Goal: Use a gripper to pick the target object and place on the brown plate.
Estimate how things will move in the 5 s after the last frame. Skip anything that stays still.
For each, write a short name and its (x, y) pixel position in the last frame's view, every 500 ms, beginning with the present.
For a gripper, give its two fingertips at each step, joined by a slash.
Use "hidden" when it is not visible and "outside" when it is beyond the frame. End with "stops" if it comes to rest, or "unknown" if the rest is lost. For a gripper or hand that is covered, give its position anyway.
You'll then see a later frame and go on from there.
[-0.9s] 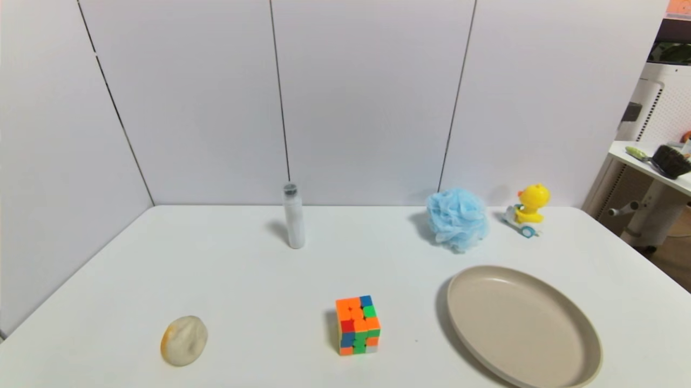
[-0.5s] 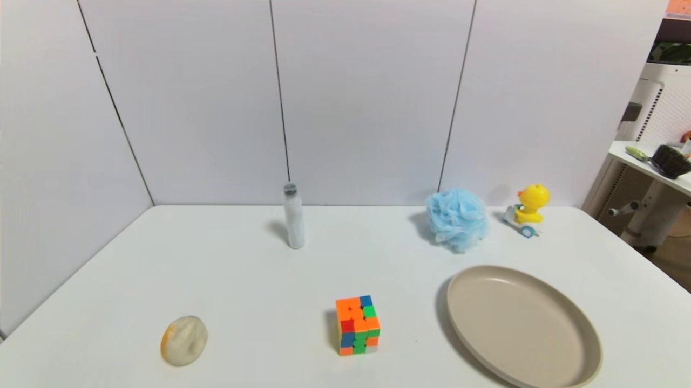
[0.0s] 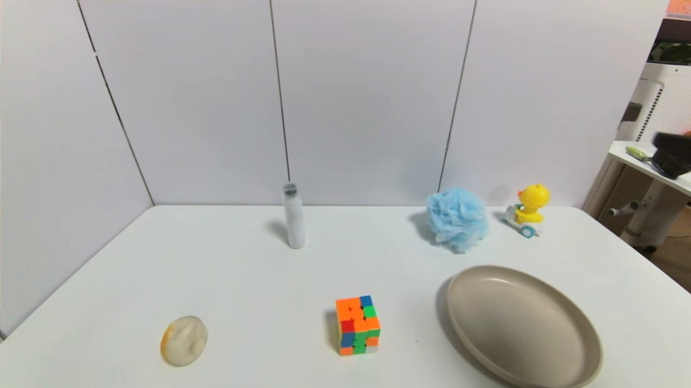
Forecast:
light blue mesh bath sponge: (457, 220) (457, 220) (457, 220) (457, 220) (458, 220) (456, 218) (454, 217) (455, 216) (477, 233) (510, 259) (542, 285)
black robot gripper: (655, 140)/(652, 138) (492, 152)/(490, 150) (464, 171)/(466, 166) (447, 190)/(452, 183) (436, 206)/(446, 195) (429, 212)/(449, 200) (433, 219)/(452, 204) (442, 214)/(451, 207) (466, 229)/(471, 225) (498, 254)/(502, 250) (530, 279)/(532, 275)

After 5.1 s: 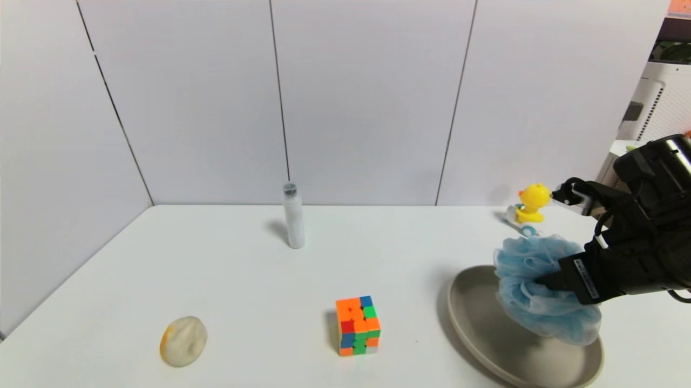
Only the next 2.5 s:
light blue mesh bath sponge: (546, 289) (516, 296) (512, 302) (508, 320) stops
black robot gripper: (534, 282)/(537, 278) (533, 288)/(534, 283) (595, 295)/(593, 289) (678, 361)/(678, 355) outside outside

